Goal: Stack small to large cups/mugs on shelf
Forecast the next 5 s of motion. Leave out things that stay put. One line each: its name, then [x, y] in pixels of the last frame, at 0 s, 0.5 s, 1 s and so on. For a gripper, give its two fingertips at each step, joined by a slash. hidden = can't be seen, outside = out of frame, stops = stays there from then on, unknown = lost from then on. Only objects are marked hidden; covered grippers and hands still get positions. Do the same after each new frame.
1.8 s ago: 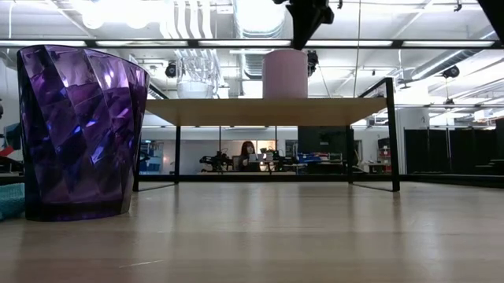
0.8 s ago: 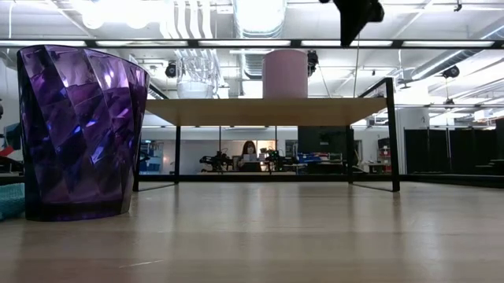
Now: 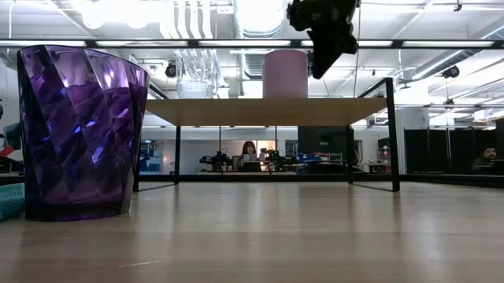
pink mug: [285, 75] [271, 77] [259, 79] stops
purple faceted plastic cup: [82, 132] [82, 132] [82, 132] [82, 132] [82, 132] [82, 132] [82, 132] [82, 132] [80, 131] [86, 92] [247, 2]
robot's left gripper: outside outside outside outside [123, 1]/outside [123, 46]/[118, 23] [125, 51]/[121, 29] [105, 91]/[104, 74] [100, 101]/[99, 88] [114, 95]/[114, 95] outside
robot's right gripper: [316, 78]/[316, 78] [295, 77]/[295, 77] [281, 76]/[281, 76] outside outside outside outside/[300, 12] outside/[292, 15] outside/[292, 14] outside/[291, 13] outside

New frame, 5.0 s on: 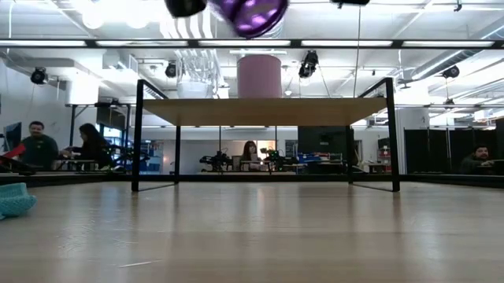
purple faceted plastic cup: [247, 2] [283, 2] [306, 27] [312, 42] [314, 53] [314, 62] [312, 67] [314, 68] [318, 69] stops
robot's left gripper: outside outside [291, 20]/[291, 20] [298, 40]/[298, 40] [296, 49]/[296, 49] [296, 57]/[296, 57] [297, 59]/[297, 59] [298, 56]/[299, 54] [303, 50]/[304, 49] [306, 47]/[307, 46] outside
robot's right gripper: outside outside outside/[359, 4] [346, 28]/[350, 31] [345, 35]/[351, 37] [344, 34]/[350, 37] [343, 34]/[349, 37] [346, 45]/[353, 48] [348, 50]/[355, 52] [350, 48]/[357, 50] outside

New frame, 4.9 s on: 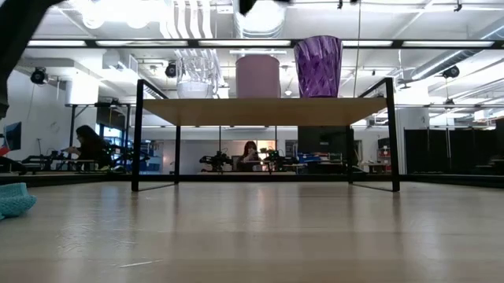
robot's left gripper: [291, 3]/[291, 2] outside outside outside outside outside outside [113, 33]/[110, 30] [124, 47]/[122, 43] [131, 63]/[130, 60] [128, 57]/[127, 53]
robot's right gripper: outside/[352, 6] outside outside outside outside outside outside outside/[388, 6] [389, 32]/[382, 45] [388, 55]/[382, 67] [396, 76]/[389, 87]

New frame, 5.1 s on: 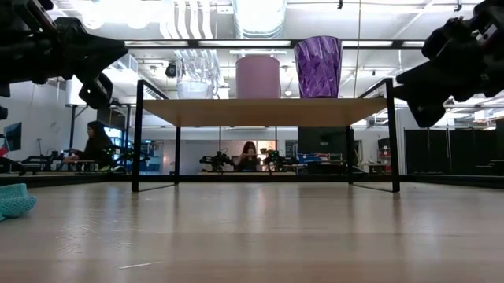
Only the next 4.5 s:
robot's right gripper: [395, 81]/[389, 92] [395, 83]/[388, 93] [402, 41]/[394, 54] [415, 9]/[405, 23] [427, 11]/[414, 25] [429, 38]/[415, 49] [429, 50]/[416, 59] stops

